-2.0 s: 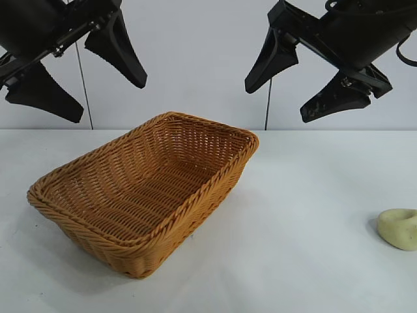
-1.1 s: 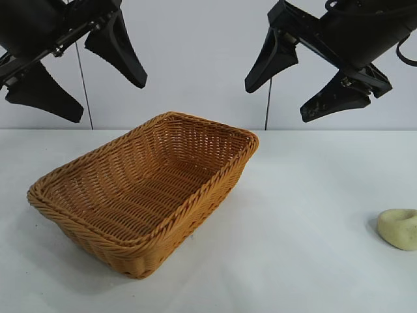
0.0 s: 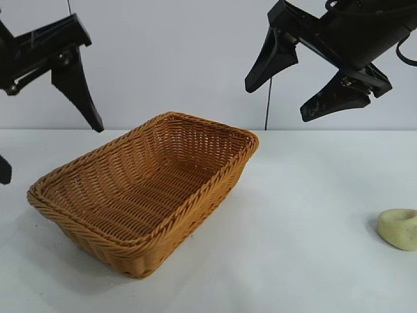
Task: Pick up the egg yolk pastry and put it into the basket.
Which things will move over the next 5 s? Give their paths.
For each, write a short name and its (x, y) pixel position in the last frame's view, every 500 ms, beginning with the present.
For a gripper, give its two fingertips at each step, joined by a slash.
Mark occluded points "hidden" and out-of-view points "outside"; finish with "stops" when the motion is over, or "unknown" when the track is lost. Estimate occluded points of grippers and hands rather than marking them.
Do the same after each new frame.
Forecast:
brown wicker basket: (144, 193) (144, 193) (144, 193) (144, 193) (146, 194) (165, 199) (177, 164) (193, 182) (202, 193) (209, 202) (209, 202)
left gripper: (8, 181)/(101, 130) (1, 188)/(75, 140) (22, 248)/(95, 190) (47, 271)/(111, 214) (61, 265)/(101, 229) (77, 248)/(88, 231) (65, 174)/(87, 178) (75, 173)/(101, 183) (86, 184)/(113, 194) (84, 195)/(129, 198) (75, 167)/(134, 155)

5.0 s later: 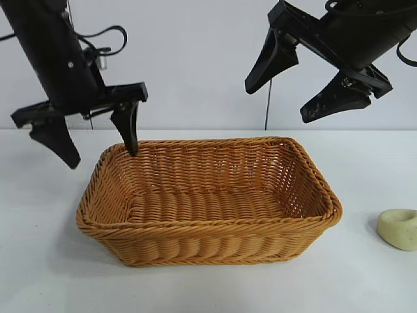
left gripper: (75, 167)/(134, 155) (43, 108)/(101, 105) (6, 108)/(44, 104) outside outside outside outside outside outside outside outside
right gripper: (248, 91)/(303, 120) (248, 92)/(303, 121) (248, 93)/(303, 121) (248, 93)/(303, 122) (248, 94)/(303, 122) (251, 94)/(308, 121) (262, 94)/(321, 116) (311, 100)/(377, 107) (397, 112)/(416, 116) (389, 171)/(416, 177) (372, 222)/(416, 225)

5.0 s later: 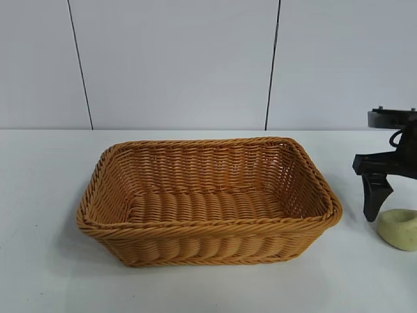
pale yellow egg yolk pastry: (400, 229) (405, 223) (413, 148) (389, 87) (285, 91) (213, 168) (215, 200) (211, 205) stops
right gripper: (370, 220)/(416, 226) (390, 232)/(416, 219) (406, 158)/(416, 143) (373, 97)/(402, 80) (270, 102)/(300, 82) (203, 179)/(226, 162) (200, 205)/(230, 190) (194, 155)/(247, 142) (296, 112)/(347, 107) (379, 105)/(414, 104) (406, 111)/(416, 111)

